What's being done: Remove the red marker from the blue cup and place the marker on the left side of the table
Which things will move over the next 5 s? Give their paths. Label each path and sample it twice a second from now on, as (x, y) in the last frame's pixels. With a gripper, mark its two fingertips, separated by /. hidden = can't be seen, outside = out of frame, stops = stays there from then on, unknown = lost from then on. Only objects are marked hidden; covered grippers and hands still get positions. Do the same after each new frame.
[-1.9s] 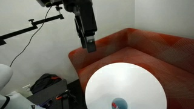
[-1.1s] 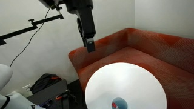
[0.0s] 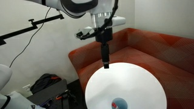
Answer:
gripper: (108, 68)/(107, 59) (112, 84)/(111, 72) (112, 84)/(111, 72) (112, 91)/(112, 77) (113, 97)/(114, 82) (113, 104)/(114, 89) (113, 108)/(115, 94) (114, 108)/(116, 96) outside/(119, 100) stops

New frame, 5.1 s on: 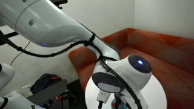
red marker: (116, 107) (116, 107) (116, 107) (116, 107) (116, 104) (116, 98) (116, 89) (116, 71) (113, 68) (112, 71) (114, 74)
gripper: outside/(118, 102) outside/(116, 102) (115, 108)/(115, 105) outside/(116, 106) (115, 107)/(116, 103) (111, 102)/(111, 99) (111, 87)/(111, 84) (111, 68)/(111, 67) (108, 66)/(108, 65) (106, 70)/(106, 69) (109, 73)/(109, 72)

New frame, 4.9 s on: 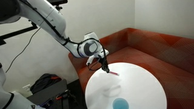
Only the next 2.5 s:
red marker: (113, 73) (115, 77) (116, 77) stops
gripper: (109, 72)/(109, 71) (111, 75)/(111, 74) (112, 76)/(112, 75) (111, 78)/(112, 74) (111, 75)/(112, 69) (107, 73)/(108, 66)

